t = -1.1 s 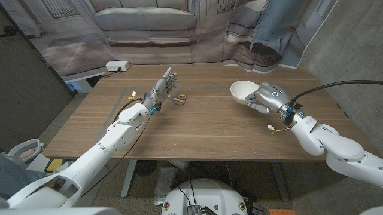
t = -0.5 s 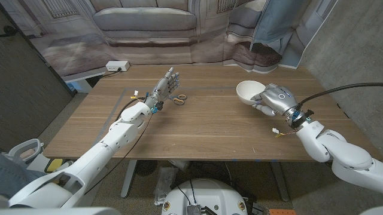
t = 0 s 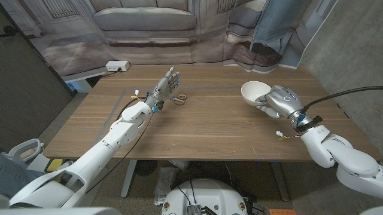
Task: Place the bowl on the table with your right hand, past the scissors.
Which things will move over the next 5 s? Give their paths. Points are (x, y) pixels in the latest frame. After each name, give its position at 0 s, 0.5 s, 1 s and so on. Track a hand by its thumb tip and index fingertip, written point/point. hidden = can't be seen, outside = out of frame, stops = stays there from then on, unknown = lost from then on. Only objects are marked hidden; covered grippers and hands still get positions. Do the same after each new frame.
white bowl: (256, 94) (262, 95) (267, 97) (273, 99) (279, 101) (285, 104) (291, 107) (297, 110) (301, 113) (303, 116) (303, 118)
right robot hand: (257, 106)/(256, 100) (262, 108)/(260, 102) (266, 110)/(265, 104) (271, 112)/(270, 106) (277, 115)/(275, 108) (282, 118)/(281, 111) (288, 121)/(287, 114) (293, 124)/(292, 117) (297, 127)/(296, 121) (297, 130)/(297, 123) (297, 132)/(297, 125)

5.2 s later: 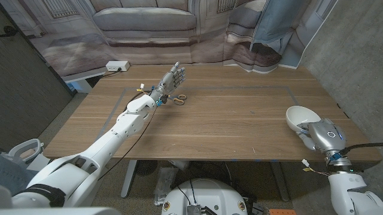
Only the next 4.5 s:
white bowl: (303, 119) (303, 122) (302, 127) (302, 130) stops
right robot hand: (297, 133)/(297, 126) (297, 136)/(297, 129) (296, 140)/(296, 133) (296, 142)/(296, 136) (295, 142)/(295, 136) (293, 142)/(293, 136) (290, 141)/(291, 134) (288, 141)/(290, 131) (286, 142)/(290, 128) (285, 140)/(290, 124)

